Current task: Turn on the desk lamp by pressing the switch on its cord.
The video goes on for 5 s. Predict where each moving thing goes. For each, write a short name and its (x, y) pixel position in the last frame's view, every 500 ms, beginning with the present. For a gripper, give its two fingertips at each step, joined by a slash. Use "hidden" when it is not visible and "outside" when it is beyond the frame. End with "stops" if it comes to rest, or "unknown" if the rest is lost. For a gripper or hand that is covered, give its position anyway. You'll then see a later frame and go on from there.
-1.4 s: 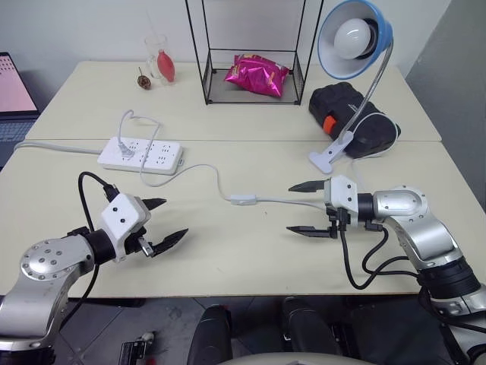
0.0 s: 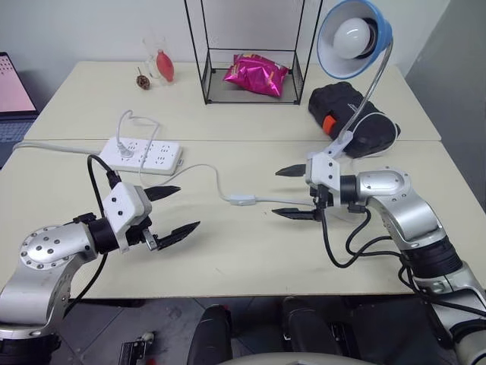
white inline cord switch: (243, 200) (243, 200) (243, 200) (241, 198) (233, 195) (232, 198) (232, 198) (234, 199) (232, 202) (234, 201) (238, 198)
left gripper: (181, 189)/(200, 221) (188, 197)/(204, 232) (188, 198)/(204, 233) (185, 192)/(202, 228) (206, 179)/(219, 215) (222, 181)/(232, 216) (229, 182)/(237, 206) (235, 192)/(238, 205) (235, 192)/(238, 212) (223, 194)/(228, 223) (204, 202)/(213, 231)
right gripper: (275, 174)/(271, 211) (255, 181)/(252, 213) (248, 191)/(247, 212) (249, 195)/(248, 204) (240, 192)/(240, 200) (239, 194)/(239, 202) (239, 195)/(239, 203) (240, 195)/(241, 203) (238, 198)/(238, 207) (240, 195)/(240, 206) (244, 190)/(244, 204)

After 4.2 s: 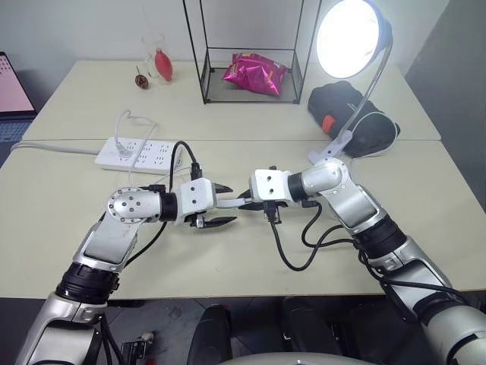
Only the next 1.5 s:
white inline cord switch: (231, 203) (235, 200) (239, 198) (239, 198)
left gripper: (234, 190)/(237, 217) (215, 197)/(222, 226) (196, 201)/(207, 231) (176, 193)/(191, 220)
right gripper: (237, 198)/(238, 208) (242, 193)/(242, 205) (251, 187)/(251, 205) (280, 176)/(280, 214)

